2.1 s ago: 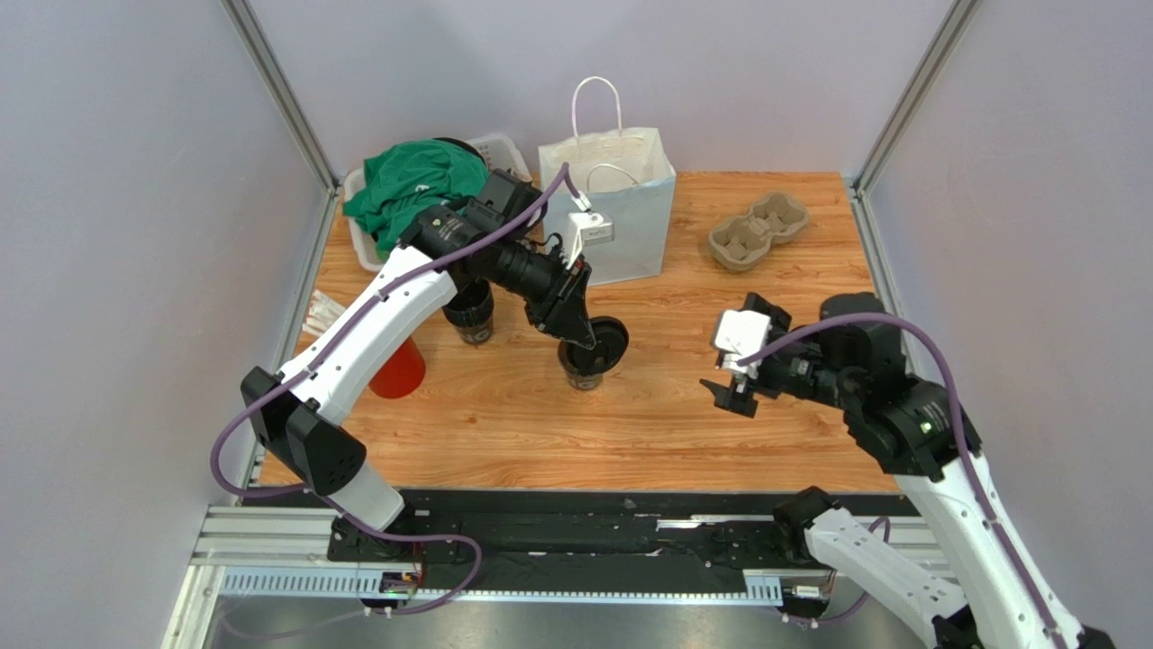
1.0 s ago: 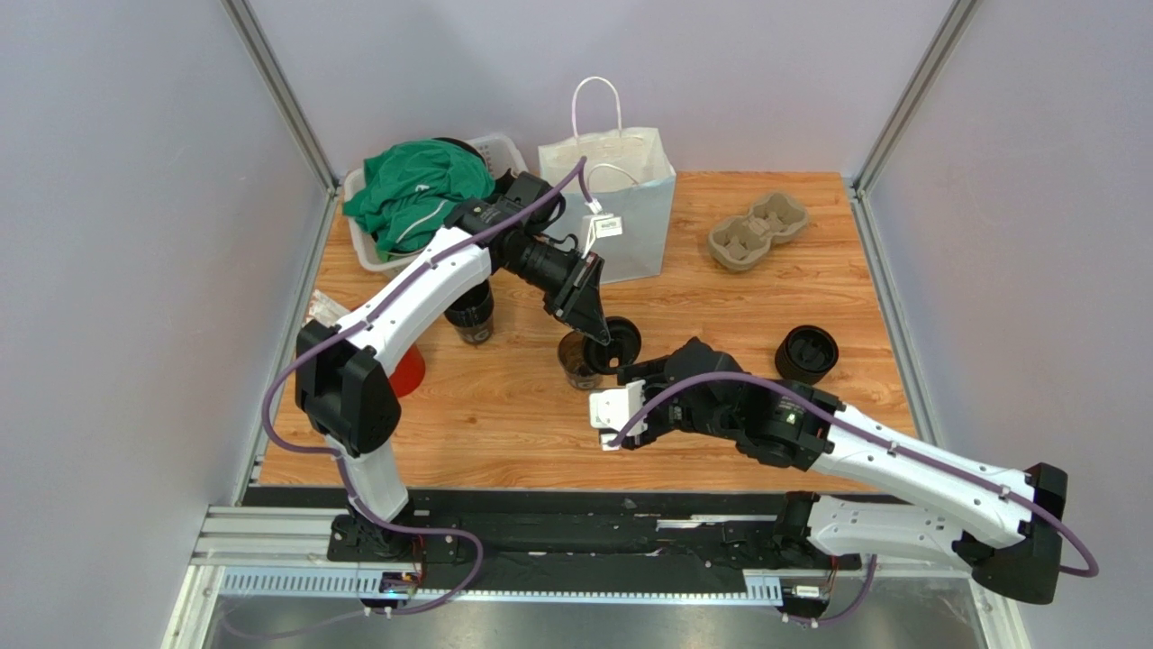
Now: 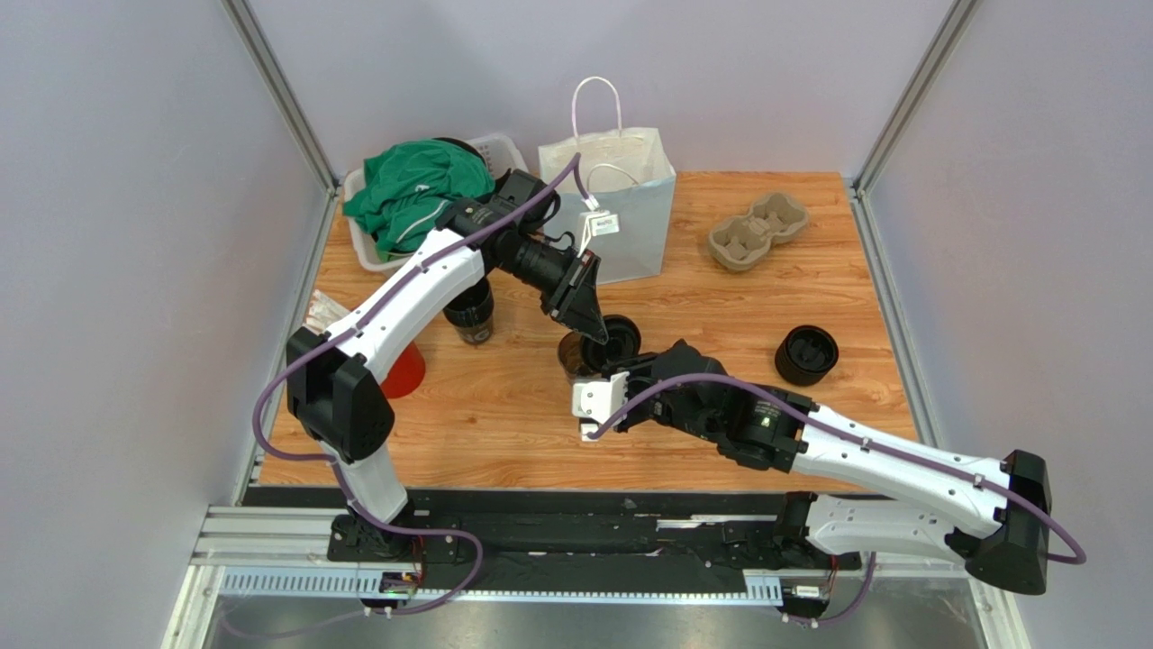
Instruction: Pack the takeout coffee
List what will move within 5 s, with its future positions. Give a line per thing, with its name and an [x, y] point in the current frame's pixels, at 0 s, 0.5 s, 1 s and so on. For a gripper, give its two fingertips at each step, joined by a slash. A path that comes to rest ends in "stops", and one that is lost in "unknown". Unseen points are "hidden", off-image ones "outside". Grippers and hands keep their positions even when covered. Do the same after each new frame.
dark translucent coffee cup: [584, 361] [584, 361] [584, 361] [584, 361] [584, 361] [584, 361] [587, 360] [598, 357] [640, 360] [646, 367] [647, 368]
black cup lid: [614, 339] [612, 337] [611, 336] [623, 323] [695, 278] [730, 290] [732, 298] [733, 299] [738, 299] [737, 301] [730, 305]
robot's left gripper: [604, 336]/[606, 338] [604, 335]/[606, 338] [598, 332]/[603, 339] [551, 252]/[564, 273] [536, 291]/[557, 309] [553, 317]/[571, 335] [564, 337]/[575, 349] [589, 342]/[590, 343] [637, 341]/[638, 342] [637, 346]/[642, 353] [636, 332]/[654, 357]
robot's right gripper: [608, 376]/[609, 360] [608, 374]/[608, 367] [607, 369]/[608, 369] [614, 363]/[614, 362] [690, 306]/[691, 305] [717, 321]/[717, 320] [717, 327]/[718, 326] stops

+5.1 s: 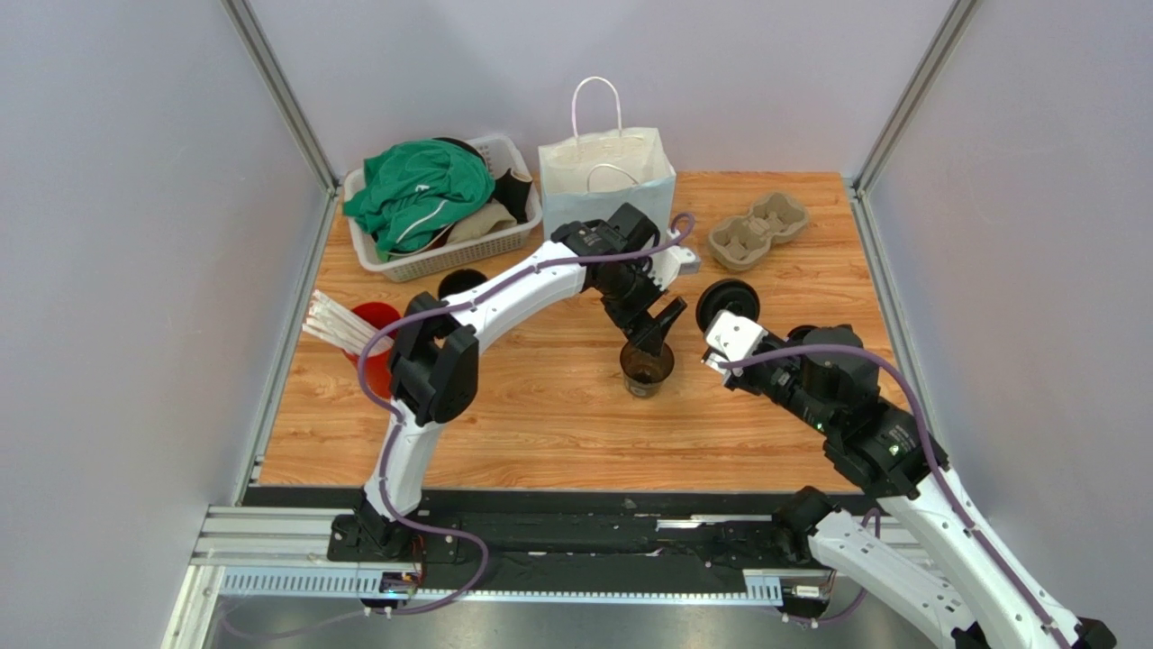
black cup lid: [728, 306] [688, 328] [657, 347] [647, 356] stops
robot's left gripper: [634, 323]/[657, 352] [572, 284]/[600, 307] [565, 311]/[587, 333] [564, 299]/[585, 325] [564, 300]/[586, 326] [566, 302]/[587, 327] [567, 304]/[587, 329] stops
robot's right gripper: [715, 334]/[715, 334] [680, 346]/[680, 345] [653, 361]/[653, 360] [633, 363]/[633, 362] [638, 368]/[638, 368] [640, 374]/[640, 373] [643, 371]/[643, 371] [641, 374]/[642, 373] [641, 375]/[641, 374] [640, 380]/[643, 368] [642, 371]/[649, 347]

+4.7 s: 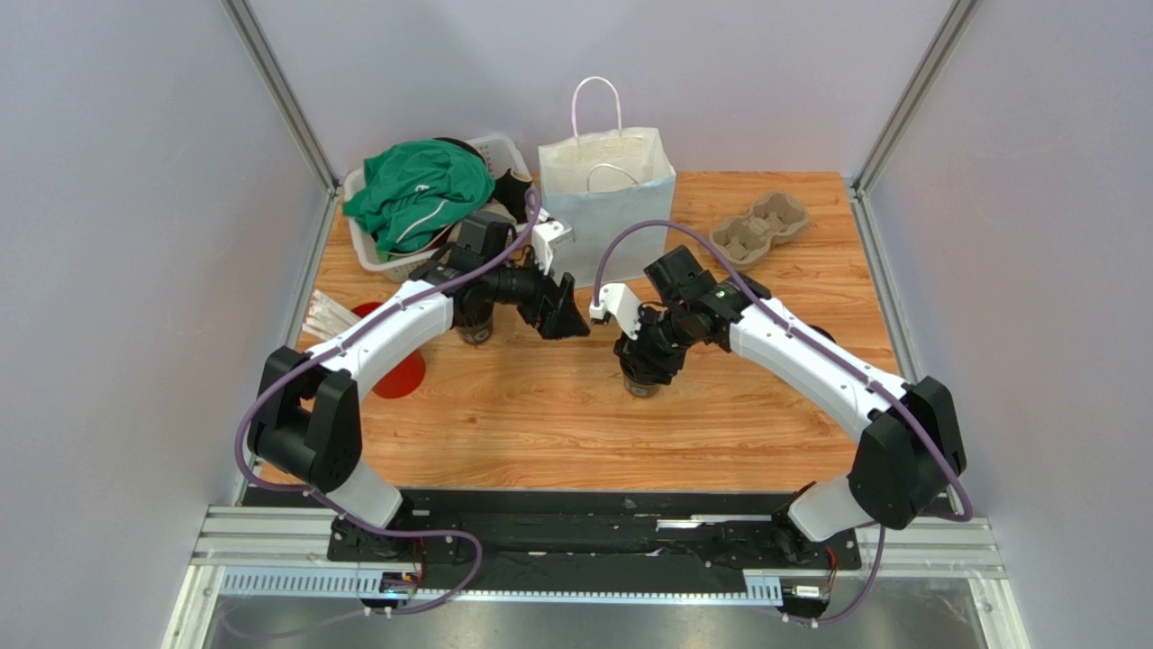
robot's left gripper: [568, 306]/[588, 330] [577, 320]/[597, 342] [604, 315]/[627, 335] [618, 341]/[640, 356] [624, 343]/[647, 357] [631, 346]/[647, 355] stops
robot's right gripper: [639, 380]/[644, 362] [649, 362]/[663, 326] [689, 337]/[717, 306] [694, 344]/[724, 313] [693, 345]/[723, 314] [693, 346]/[722, 315] [689, 347]/[715, 323] [673, 354]/[689, 344] [669, 357]/[682, 351] stops

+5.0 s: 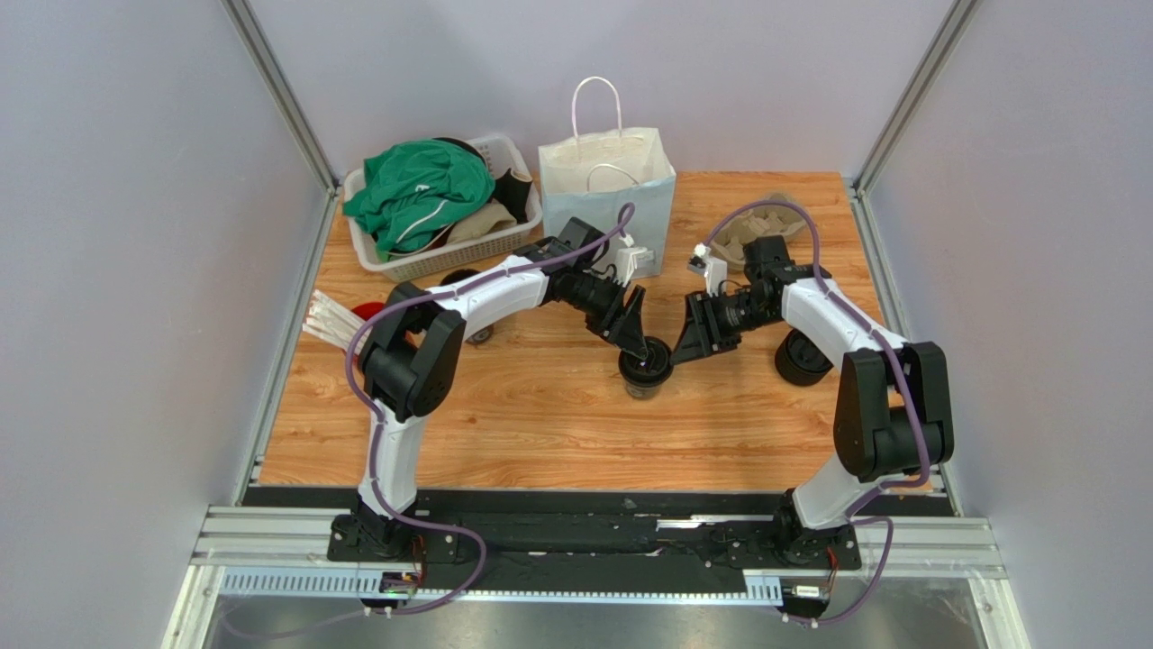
robot's right gripper: [671, 360]/[683, 357] [671, 359]/[683, 356] [669, 360]/[682, 356] [668, 359]/[682, 355] [661, 325]/[681, 315] [657, 337]/[677, 330] [655, 341]/[673, 334] [660, 335]/[678, 329] [666, 333]/[684, 329] [659, 338]/[676, 334] [657, 342]/[673, 337]

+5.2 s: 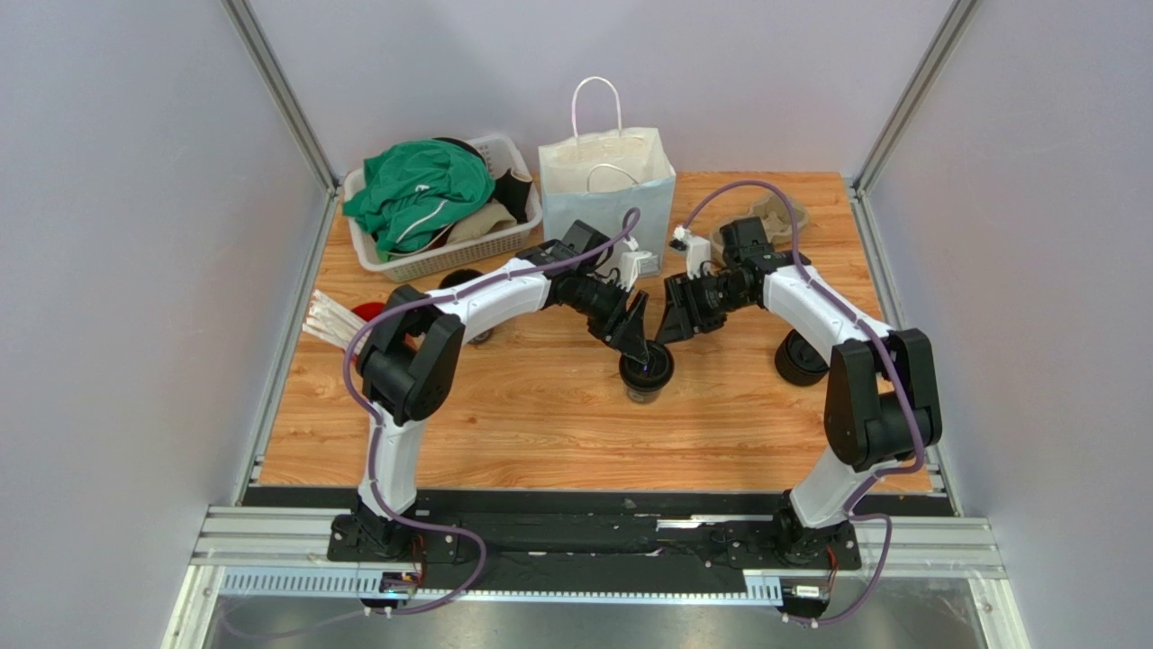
robot's right gripper: [656, 342]/[673, 336] [649, 346]/[667, 336] [656, 347]/[679, 334] [677, 327]/[702, 303] [699, 396]/[707, 351] [674, 399]/[674, 363] [662, 401]/[662, 372] [662, 404]/[662, 381] [661, 403]/[660, 382] [658, 392]/[658, 384] [655, 393]/[655, 383]

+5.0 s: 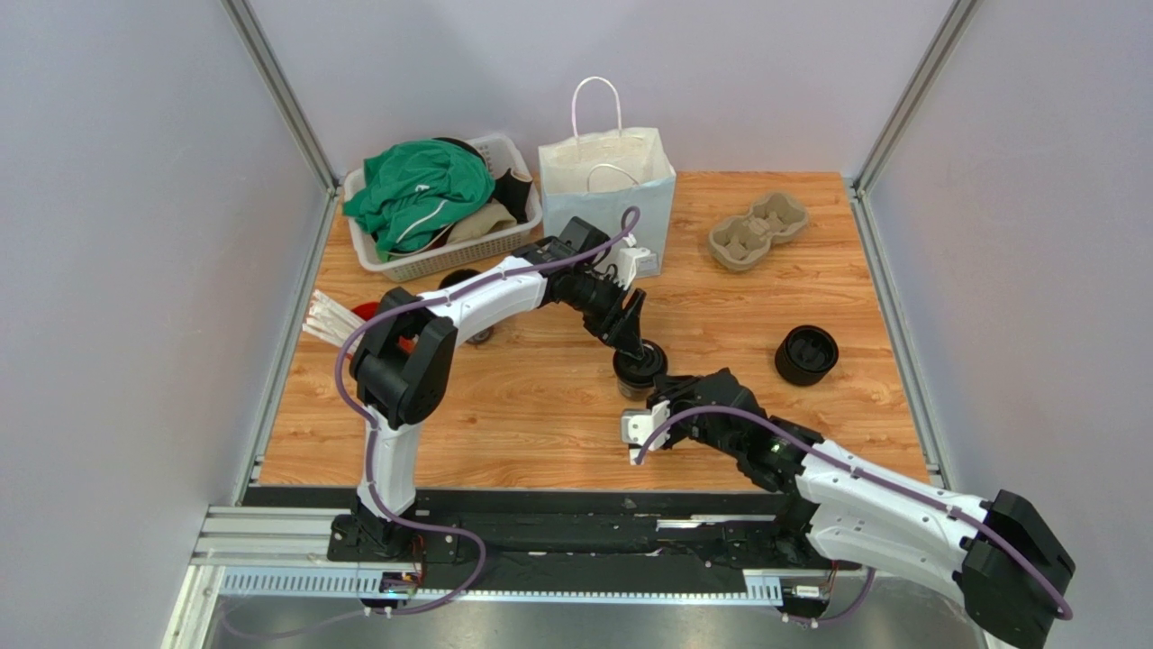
robot's right gripper: [655, 393]/[655, 383] [652, 393]/[651, 382] [647, 392]/[645, 381] [643, 389]/[642, 381] [636, 386]/[636, 382] [635, 389]/[635, 381] [652, 413]/[651, 387] [647, 398]/[650, 369] [657, 363]/[668, 333] stops

